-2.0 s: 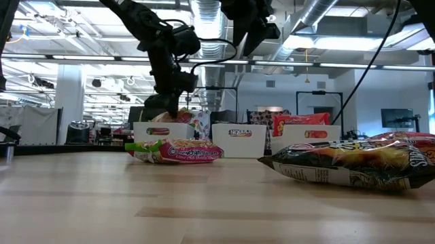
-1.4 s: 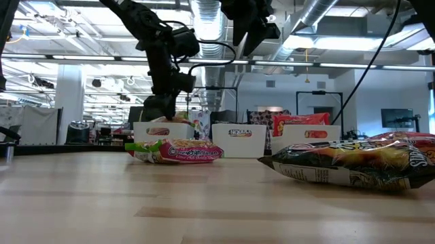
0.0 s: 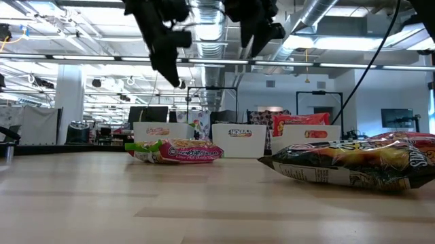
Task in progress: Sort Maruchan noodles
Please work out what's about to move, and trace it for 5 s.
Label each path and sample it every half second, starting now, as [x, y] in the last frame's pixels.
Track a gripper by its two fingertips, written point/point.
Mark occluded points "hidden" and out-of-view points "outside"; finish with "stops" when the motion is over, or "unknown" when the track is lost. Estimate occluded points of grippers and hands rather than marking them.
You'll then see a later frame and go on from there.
robot's left gripper: [176, 86]/[177, 84] [159, 49]/[159, 45] [156, 46]/[156, 43] [153, 48]/[153, 44] [152, 48]/[154, 44] [152, 48]/[153, 44] [150, 49]/[150, 45] stops
robot's right gripper: [243, 46]/[254, 57] [282, 47]/[287, 58] [355, 46]/[355, 59] outside outside outside outside outside outside outside outside

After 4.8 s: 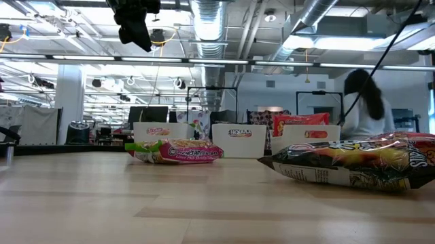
orange noodle packet: hidden hidden hidden [433, 58] [397, 98] [315, 88] [286, 85] [290, 102] [292, 90] [297, 93] [303, 101]
robot's right gripper: outside outside outside outside [361, 68]/[362, 68] [294, 63]/[294, 63] [275, 65]/[276, 65] [277, 88]/[278, 88] [280, 72]/[280, 72] [310, 71]/[310, 71] [302, 85]/[302, 85]

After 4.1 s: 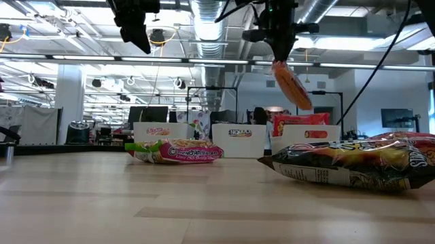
orange noodle packet: [292, 86] [298, 94] [305, 102] [311, 110] [310, 112] [307, 116] [305, 119] [304, 120] [304, 120] [304, 121] [302, 124]
robot's right gripper: [281, 68]/[282, 68] [309, 70]/[310, 70] [303, 88]/[303, 88] [297, 96]/[302, 94] [296, 98]/[304, 95] [295, 100]/[303, 97] [293, 101]/[302, 99] [266, 103]/[276, 103] [299, 110]/[307, 108] [319, 120]/[326, 116] [321, 125]/[327, 120]

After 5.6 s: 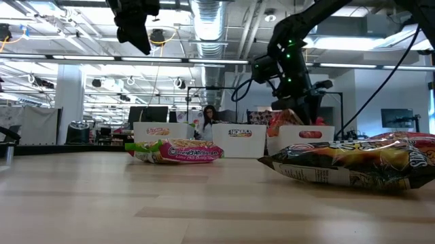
robot's left gripper: [148, 53]/[149, 50] [150, 53]/[151, 50] [149, 54]/[151, 51] [149, 54]/[150, 51] [149, 54]/[150, 52] [149, 54]/[150, 52] [149, 53]/[151, 50] [141, 44]/[142, 39] [122, 17]/[120, 8] outside outside
robot's right gripper: [309, 127]/[316, 123] [294, 110]/[301, 107] [266, 110]/[273, 110] [268, 117]/[274, 117] [271, 123]/[278, 122] [271, 120]/[277, 119] [273, 89]/[278, 92] [287, 61]/[287, 69] [318, 35]/[317, 50] [335, 4]/[336, 34] [325, 24]/[339, 46]

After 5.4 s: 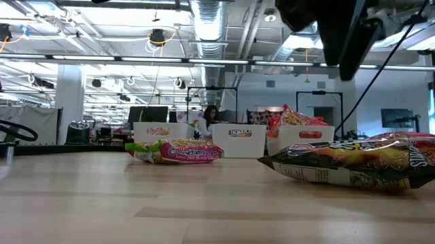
black noodle packet: [353, 165] [353, 165] [353, 165] [343, 156] [335, 150] [313, 149] [266, 129] [244, 93] [235, 83] [231, 83] [227, 82]
robot's left gripper: outside outside outside outside outside outside outside [140, 3]/outside [151, 18]/[152, 14] [154, 32]/[156, 29] [153, 40]/[156, 38]
robot's right gripper: [332, 64]/[348, 79] [338, 109]/[356, 118] [337, 136]/[354, 143] [334, 147]/[353, 154] [336, 182]/[355, 187] [335, 178]/[336, 178] [275, 121]/[276, 121] [243, 75]/[243, 75] [243, 80]/[243, 80] [236, 82]/[236, 83] [239, 81]/[239, 81]

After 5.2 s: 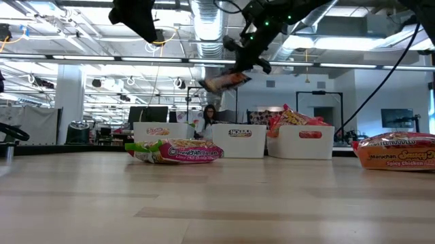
black noodle packet: [225, 82] [245, 74] [256, 72] [249, 84] [237, 104] [234, 114] [235, 119] [235, 121] stops
robot's right gripper: [231, 74]/[232, 74] [249, 54]/[249, 55] [268, 54]/[268, 55] [255, 72]/[255, 72] [249, 94]/[250, 94] [239, 103]/[240, 104] [237, 107]/[240, 109] [231, 101]/[239, 110] [241, 86]/[249, 95] [239, 86]/[244, 92] [249, 98]/[255, 103]

